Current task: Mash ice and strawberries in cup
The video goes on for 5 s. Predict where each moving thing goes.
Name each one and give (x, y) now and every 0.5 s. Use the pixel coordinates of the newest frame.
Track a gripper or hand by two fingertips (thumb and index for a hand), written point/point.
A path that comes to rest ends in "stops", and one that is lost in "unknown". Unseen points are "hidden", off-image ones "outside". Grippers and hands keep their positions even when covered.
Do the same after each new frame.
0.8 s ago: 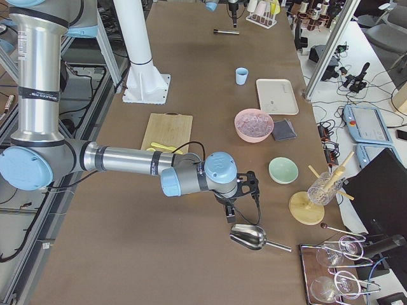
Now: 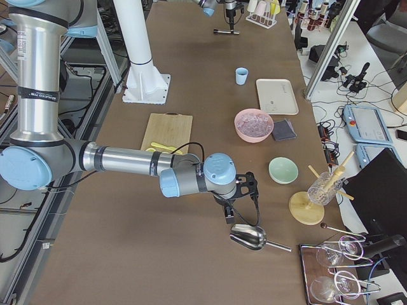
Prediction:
steel muddler with black tip: (226, 32) (232, 29) (238, 27) (245, 25) (256, 24) (267, 24) (263, 39) (259, 48) (255, 53) (252, 57) (252, 58)
bystander's hand: outside outside outside (360, 25)/(355, 28) (369, 33)/(367, 37) (379, 41)/(379, 46) (371, 38)/(371, 43) stops
robot's left gripper: (232, 29)/(232, 34) (231, 32)/(231, 35) (233, 33)/(233, 35) (254, 21)/(254, 23) (271, 5)/(270, 6) (274, 17)/(274, 19) (267, 37)/(267, 40) (252, 54)/(252, 57) (253, 53)/(253, 56) (256, 52)/(256, 55) (256, 57)/(256, 59)
robot's right gripper: (226, 195)/(230, 217) (226, 195)/(231, 218) (227, 195)/(231, 217) (227, 195)/(231, 218) (227, 194)/(232, 217) (221, 193)/(225, 217) (211, 199)/(213, 223) (203, 205)/(203, 229) stops

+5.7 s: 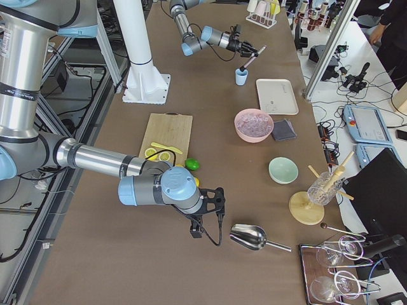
steel muddler with black tip: (252, 59) (254, 51) (255, 43) (250, 39) (238, 39) (226, 39) stops
bystander's hand: (370, 37)/(370, 43) (375, 38)/(375, 43) (380, 39)/(381, 44) (379, 36)/(379, 41) (371, 30)/(371, 34) (363, 24)/(362, 28) outside outside outside outside outside
robot's left gripper: (259, 53)/(258, 55) (257, 58)/(256, 60) (266, 42)/(266, 45) (253, 36)/(253, 38) (235, 37)/(234, 39) (231, 36)/(231, 38) (237, 31)/(237, 37) (250, 15)/(251, 19) outside/(244, 3) outside outside
robot's right gripper: (201, 206)/(201, 230) (201, 206)/(201, 230) (200, 207)/(200, 231) (199, 209)/(198, 234) (200, 210)/(199, 234) (200, 210)/(200, 235) (200, 211)/(199, 236) (197, 213)/(195, 239) (193, 217)/(191, 242) (194, 219)/(191, 245) (196, 220)/(193, 246)

